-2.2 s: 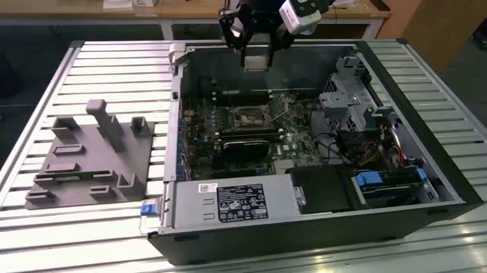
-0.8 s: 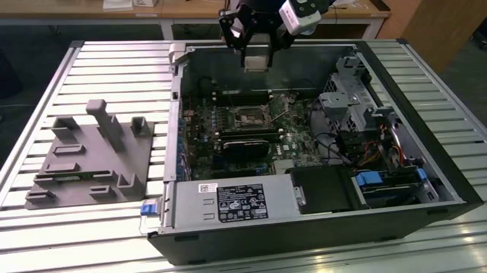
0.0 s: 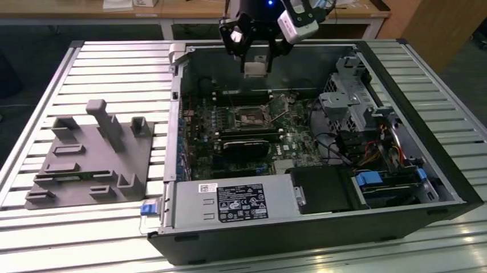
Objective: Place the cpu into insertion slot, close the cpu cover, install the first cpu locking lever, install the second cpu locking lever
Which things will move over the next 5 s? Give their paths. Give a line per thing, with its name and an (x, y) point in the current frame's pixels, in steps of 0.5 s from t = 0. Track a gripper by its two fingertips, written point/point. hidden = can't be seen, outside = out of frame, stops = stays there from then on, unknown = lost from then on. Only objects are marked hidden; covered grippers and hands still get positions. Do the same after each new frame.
square silver CPU: (255, 70) (255, 73) (255, 76) (255, 78) (255, 81) (254, 84) (254, 87) (254, 89) (254, 92) (254, 94) (254, 96)
gripper: (266, 75)/(244, 75) (265, 78)/(244, 78) (265, 81)/(244, 81) (265, 83)/(244, 84) (265, 86)/(244, 86) (264, 88)/(244, 88) (264, 90)/(244, 91) (264, 92)/(244, 93) (263, 95)/(244, 95) (263, 97)/(243, 98) (263, 100)/(243, 100)

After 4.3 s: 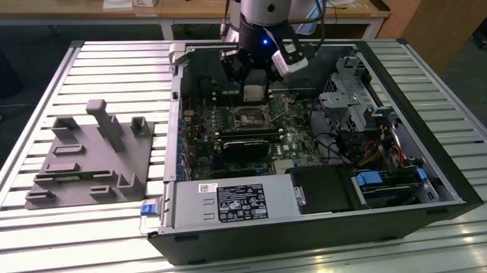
square silver CPU: (254, 93) (254, 95) (254, 98) (253, 100) (253, 102) (252, 104) stops
gripper: (263, 96)/(244, 97) (263, 99)/(243, 99) (262, 102)/(243, 102) (262, 103)/(243, 104) (261, 105)/(243, 106) (261, 107)/(242, 108) (260, 109)/(242, 110) stops

